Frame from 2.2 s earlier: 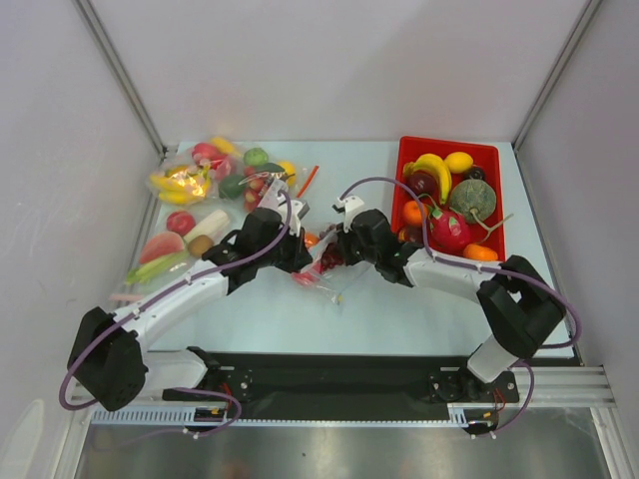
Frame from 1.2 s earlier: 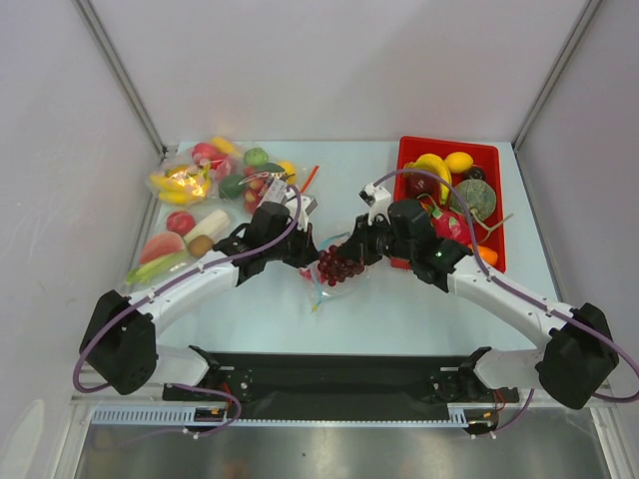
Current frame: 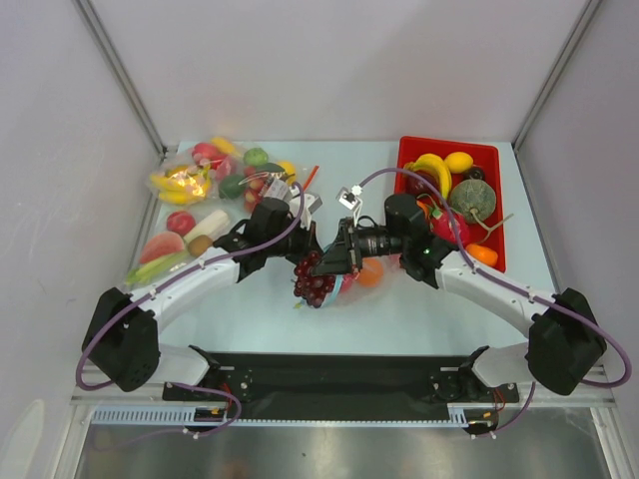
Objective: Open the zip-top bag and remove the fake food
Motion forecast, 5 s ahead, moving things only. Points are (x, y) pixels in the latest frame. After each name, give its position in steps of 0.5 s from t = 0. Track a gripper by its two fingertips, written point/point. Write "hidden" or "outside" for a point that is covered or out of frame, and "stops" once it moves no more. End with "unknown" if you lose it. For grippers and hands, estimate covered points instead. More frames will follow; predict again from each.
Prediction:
clear zip-top bag with blue zipper: (348, 272) (348, 271) (348, 271) (346, 267) (345, 265) (345, 265) (345, 265) (343, 266) (335, 266) (319, 267) (324, 272)
bunch of dark red grapes: (315, 279) (309, 285) (324, 252) (409, 175) (461, 158) (479, 163) (483, 167) (486, 167) hidden (487, 167) (487, 167)
red apple: (342, 279) (339, 278) (338, 277) (336, 275) (335, 275) (335, 275) (335, 275) (333, 275) (319, 275) (288, 273) (304, 277)
small orange fruit: (369, 272) (368, 272) (367, 269) (365, 267) (365, 267) (365, 267) (365, 267) (363, 268) (350, 271) (314, 271) (327, 277)
robot's left gripper: (324, 255)/(324, 255) (325, 258)/(325, 258) (323, 256)/(323, 256) (315, 248)/(315, 248) (314, 248)/(314, 248) (313, 248)/(313, 248) (313, 249)/(313, 249) (309, 246)/(309, 246) (309, 239)/(309, 239) (312, 237)/(312, 237) (318, 242)/(318, 242)
robot's right gripper: (312, 270)/(312, 270) (310, 274)/(310, 274) (335, 233)/(335, 233) (419, 151)/(419, 151) (472, 138)/(472, 138) (484, 150)/(485, 150) (476, 152)/(493, 159) (505, 129)/(529, 137) (396, 149)/(418, 145) (325, 250)/(334, 237) (310, 284)/(320, 275)

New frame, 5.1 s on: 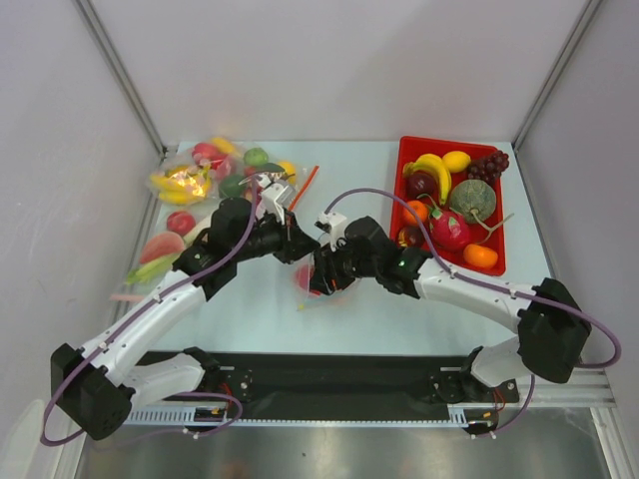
clear zip-top bag with blue zipper: (326, 273) (327, 277) (329, 275) (330, 279) (326, 287) stops
red apple: (309, 278) (306, 281) (311, 279) (314, 286) (311, 295) (309, 298) (313, 297) (327, 268) (392, 222) (431, 239) (433, 246)
robot's left gripper: (319, 244)/(320, 244) (299, 236)/(313, 240) (295, 259)/(313, 261) (310, 268)/(317, 268) (312, 275)/(312, 275) (311, 277)/(311, 277) (310, 276)/(310, 276) (307, 275)/(307, 275) stops
robot's right gripper: (309, 285)/(321, 275) (311, 281)/(329, 270) (321, 269)/(343, 259) (315, 275)/(335, 264) (305, 298)/(323, 284) (297, 307)/(319, 289) (305, 304)/(326, 287) (313, 289)/(334, 271) (387, 225)/(415, 219) (419, 246)/(445, 250) (422, 245)/(448, 250)

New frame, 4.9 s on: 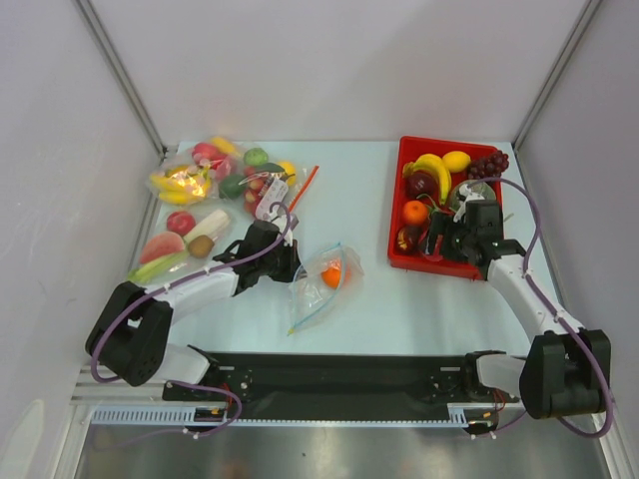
clear zip-top bag with blue zipper: (324, 284) (323, 285) (323, 285) (323, 286) (324, 287) (324, 287) (325, 287) (327, 286) (334, 285) (339, 279) (337, 280)
small orange fruit: (334, 274) (335, 274) (335, 274) (335, 274) (335, 274) (335, 274) hidden hidden (329, 265) stops
robot's left gripper: (305, 273)/(305, 273) (305, 274)/(305, 274) (305, 274)/(305, 274) (305, 274)/(305, 274) (305, 274)/(305, 274) (305, 274)/(305, 274) (305, 275)/(305, 275) (306, 277)/(306, 277) (313, 282)/(313, 282) (318, 286)/(318, 286) (317, 288)/(319, 289)
robot's right gripper: (422, 246)/(448, 250) (425, 248)/(451, 253) (426, 246)/(458, 251) (437, 238)/(471, 244) (390, 227)/(410, 221) (314, 293)/(325, 279) (313, 300)/(326, 287) (325, 295)/(343, 282) (325, 288)/(350, 269) (330, 274)/(356, 253) (324, 276)/(339, 258)

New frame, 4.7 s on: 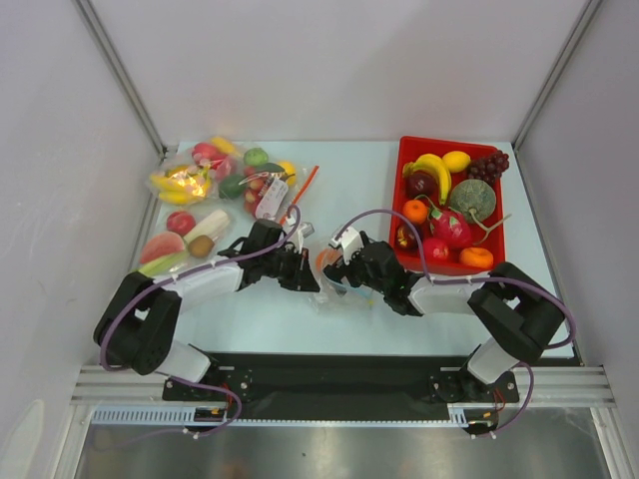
small orange fruit: (329, 261) (327, 261) (328, 262) (330, 263) (334, 259) (337, 260) (339, 255) (369, 240) (429, 228) (477, 233) (480, 236)
robot's left gripper: (319, 289)/(319, 289) (308, 273)/(318, 276) (302, 255)/(317, 258) (311, 245)/(323, 246) (316, 252)/(321, 253) (318, 255)/(322, 255) (319, 259)/(319, 259) (319, 260)/(319, 260) (318, 258)/(318, 258) stops
robot's right gripper: (327, 276)/(348, 253) (325, 278)/(339, 259) (326, 279)/(340, 260) (325, 278)/(339, 258) (326, 270)/(344, 250) (322, 273)/(339, 253) (326, 264)/(343, 245) (343, 265)/(362, 245) (424, 224)/(451, 220) (469, 220)/(497, 227) (471, 231)/(498, 239)

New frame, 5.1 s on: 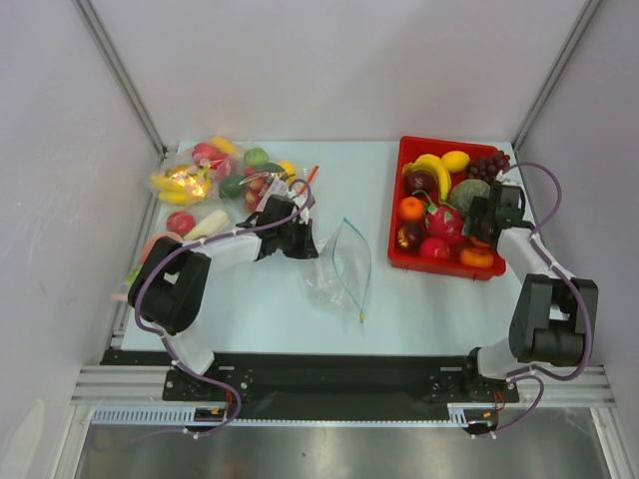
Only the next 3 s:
clear zip-top bag with blue zipper: (339, 270) (339, 271) (339, 272) (346, 280) (350, 285) stops
robot's left gripper: (318, 255)/(318, 255) (316, 257)/(316, 257) (316, 257)/(316, 257) (305, 245)/(323, 248) (268, 226)/(299, 227) (227, 215)/(263, 212) unknown
robot's right gripper: (472, 231)/(498, 238) (472, 228)/(498, 235) (472, 222)/(506, 232) (472, 212)/(507, 223) (457, 212)/(493, 220) (451, 214)/(487, 220) unknown

